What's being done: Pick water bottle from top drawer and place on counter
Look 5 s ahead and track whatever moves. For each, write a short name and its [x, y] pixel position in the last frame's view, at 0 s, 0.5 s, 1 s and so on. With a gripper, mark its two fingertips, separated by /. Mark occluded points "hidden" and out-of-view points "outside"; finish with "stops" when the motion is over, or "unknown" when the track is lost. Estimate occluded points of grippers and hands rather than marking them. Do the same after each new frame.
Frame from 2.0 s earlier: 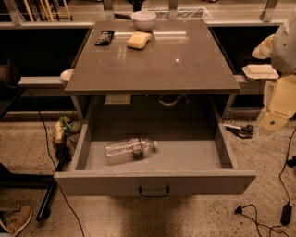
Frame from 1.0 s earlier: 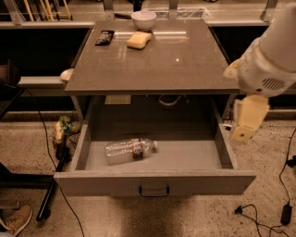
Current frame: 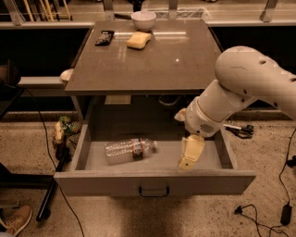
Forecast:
clear plastic water bottle: [130, 150] [130, 150] [130, 150] [130, 150] [130, 150] [130, 150] [130, 150] [135, 148] [140, 147] [146, 146] [154, 143]
robot gripper with yellow fingers: [183, 169]/[182, 149] [175, 167]/[176, 147] [161, 159]/[163, 140] [145, 154]/[148, 136] [133, 158]/[137, 140] [125, 162]/[129, 144] [124, 165]/[129, 146] [129, 162]/[133, 143] [134, 158]/[138, 140] [140, 155]/[143, 137] [148, 153]/[152, 135]

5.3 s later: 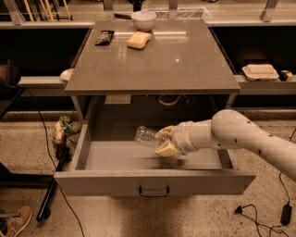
clear plastic water bottle: [160, 142] [162, 131] [166, 110] [170, 89] [170, 76] [170, 63] [171, 56] [173, 52] [173, 51] [173, 52] [169, 60]
robot gripper with yellow fingers: [154, 151]/[157, 134] [154, 140]/[158, 123] [158, 119]/[162, 102] [162, 98]/[166, 80] [162, 85]/[167, 67] [162, 72]/[168, 54] [163, 65]/[169, 49] [164, 61]/[171, 47] [166, 59]/[173, 46] [165, 60]/[172, 47] [162, 65]/[172, 46]

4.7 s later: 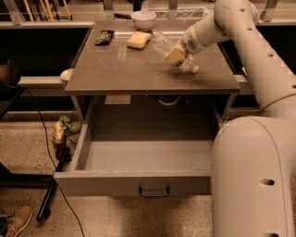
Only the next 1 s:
clear plastic water bottle: [173, 52] [168, 60] [167, 62]

